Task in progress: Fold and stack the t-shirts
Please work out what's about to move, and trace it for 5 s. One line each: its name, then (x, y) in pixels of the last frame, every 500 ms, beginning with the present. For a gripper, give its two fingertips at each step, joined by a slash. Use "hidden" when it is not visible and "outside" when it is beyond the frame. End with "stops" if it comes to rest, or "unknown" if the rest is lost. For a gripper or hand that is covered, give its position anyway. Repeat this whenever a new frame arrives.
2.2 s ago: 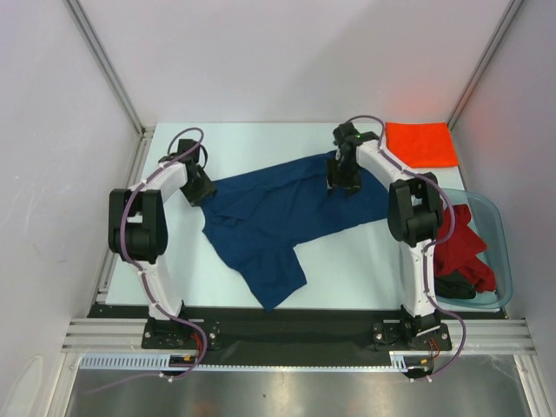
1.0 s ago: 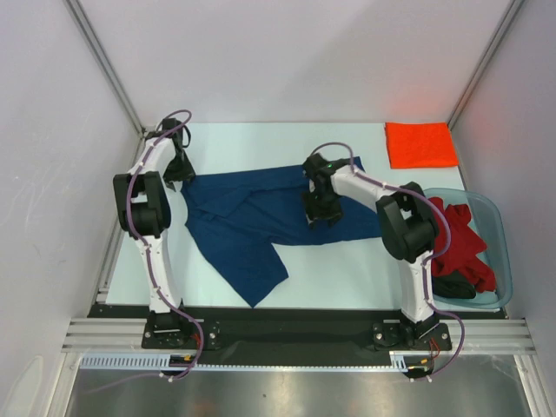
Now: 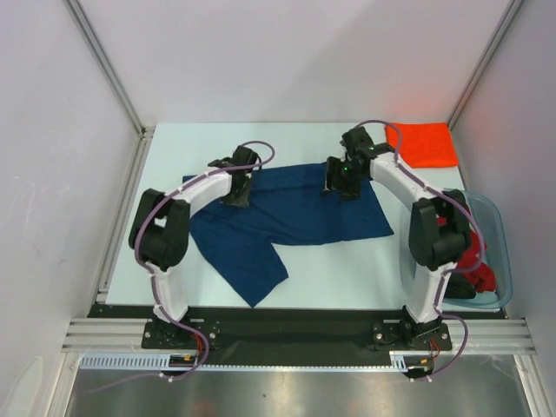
robot's left gripper: (230, 205)/(239, 207) (228, 205)/(231, 206) (226, 180)/(226, 180) (207, 176)/(219, 177) (211, 178)/(222, 179) (212, 174)/(220, 174) (214, 176)/(222, 176) (217, 178)/(217, 178) (224, 186)/(224, 186) (231, 210)/(231, 210) (242, 214)/(249, 214)
robot's right gripper: (321, 197)/(337, 201) (327, 195)/(344, 200) (323, 203)/(339, 207) (324, 209)/(340, 212) (323, 209)/(339, 212) (326, 209)/(342, 214) (326, 209)/(342, 214) (325, 211)/(341, 216) stops

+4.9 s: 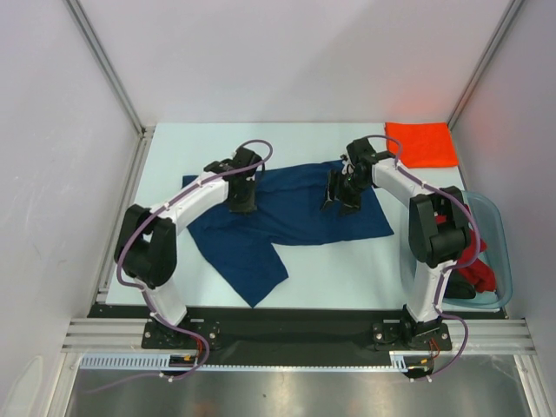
robot's left gripper: (244, 213)/(248, 213) (212, 193)/(227, 190) (184, 188)/(202, 181) (177, 185)/(194, 177) (184, 185)/(193, 181) (189, 181)/(189, 181) (173, 185)/(193, 176) (180, 185)/(194, 178) (204, 209)/(216, 203) (203, 198)/(214, 192) (201, 200)/(212, 194)
robot's right gripper: (322, 210)/(337, 215) (324, 195)/(339, 200) (356, 146)/(374, 154) (352, 153)/(367, 158) (352, 159)/(360, 162) (364, 151)/(364, 151) (361, 146)/(372, 151) (340, 140)/(355, 145) (251, 206)/(259, 207) (252, 218)/(261, 220) (249, 216)/(256, 218)

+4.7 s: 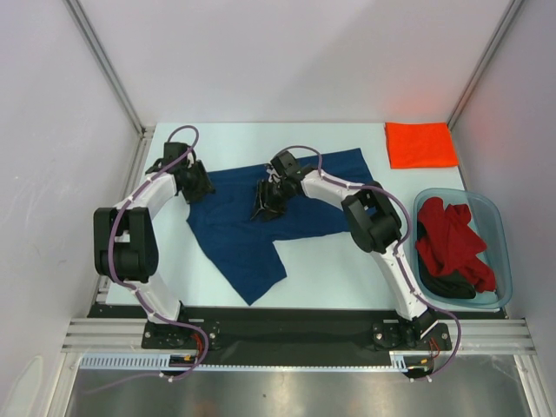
robot's left gripper: (204, 198)/(215, 192) (199, 201)/(210, 194) (202, 203)/(213, 197) (200, 203)/(210, 197) (196, 206)/(212, 197) (215, 222)/(225, 217) (219, 228)/(231, 224) (219, 226)/(230, 223) (229, 223)/(231, 222) (214, 234)/(228, 227) (195, 168)/(202, 164)
robot's right gripper: (252, 218)/(260, 221) (250, 215)/(254, 216) (255, 218)/(255, 218) (261, 218)/(261, 218) (265, 220)/(272, 221) (280, 211)/(290, 213) (295, 216)/(305, 218) (297, 212)/(307, 215) (300, 211)/(309, 214) (301, 210)/(311, 214) (316, 189)/(325, 192)

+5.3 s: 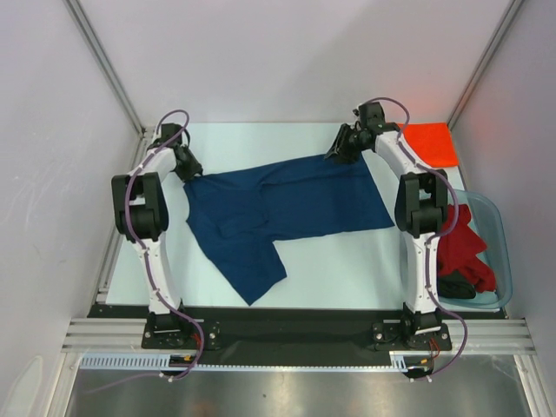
robot's left gripper: (194, 179)/(200, 175) (193, 183)/(199, 178) (192, 183)/(200, 178) (175, 177)/(187, 167) (176, 187)/(189, 177) (228, 231)/(243, 227) (238, 300)/(251, 298) (243, 304)/(256, 301) (247, 301)/(250, 300) (252, 286)/(252, 286) (232, 276)/(232, 276)
robot's right gripper: (326, 158)/(332, 161) (335, 153)/(336, 153) (356, 147)/(356, 148) (355, 146)/(356, 147) (350, 147)/(358, 153) (365, 197)/(381, 205) (356, 236)/(373, 241) (360, 239)/(377, 243) (359, 241)/(376, 244) (373, 232)/(389, 243) (376, 222)/(390, 232)

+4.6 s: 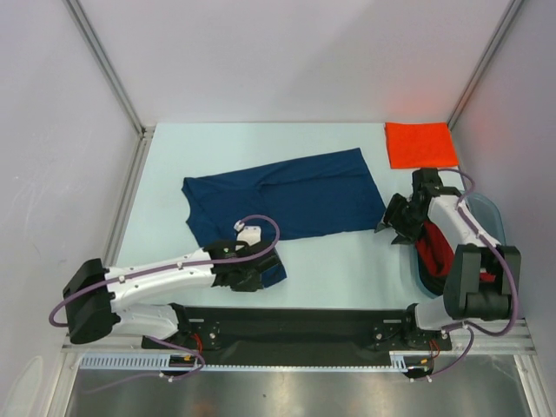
navy blue t-shirt: (275, 211) (276, 209) (276, 209) (277, 208) (280, 202) (281, 196) (280, 189) stops
robot's left gripper: (252, 285)/(252, 285) (230, 275)/(230, 275) (225, 275)/(225, 275) (225, 272)/(225, 272) (237, 222)/(237, 222) (222, 191)/(222, 191) (220, 165)/(220, 165) (225, 156)/(225, 156) (216, 156)/(220, 155) (195, 170)/(215, 163) (196, 225)/(216, 213)
robot's right gripper: (376, 231)/(392, 241) (376, 222)/(389, 231) (381, 220)/(392, 228) (388, 226)/(389, 226) (383, 208)/(383, 208) (377, 190)/(377, 190) (377, 174)/(377, 174) (373, 172)/(373, 172) (367, 167)/(369, 167) (361, 168)/(378, 175) (348, 190)/(366, 196)

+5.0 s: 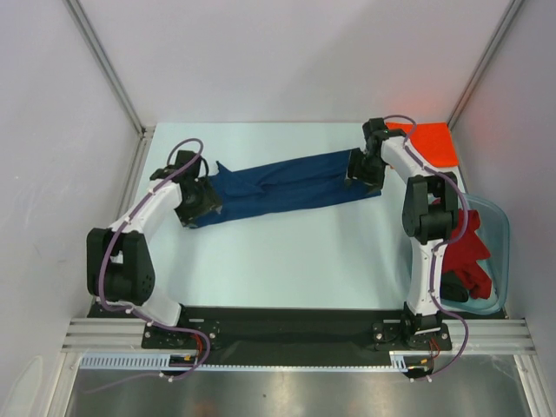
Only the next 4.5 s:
navy blue t-shirt: (280, 188) (280, 188) (280, 188) (279, 189) (260, 216) stops
robot's left gripper: (197, 224)/(217, 212) (195, 237)/(213, 219) (193, 238)/(208, 222) (196, 231)/(196, 231) (165, 241)/(166, 240) (171, 217)/(184, 204) (200, 219)/(212, 208) (208, 216)/(215, 209) (247, 193)/(248, 192) (190, 195)/(213, 185)
robot's right gripper: (347, 188)/(365, 194) (358, 193)/(380, 201) (362, 192)/(380, 200) (373, 199)/(373, 199) (361, 246)/(361, 246) (352, 230)/(371, 234) (356, 230)/(376, 234) (356, 232)/(376, 237) (356, 232)/(376, 237) (335, 225)/(356, 228)

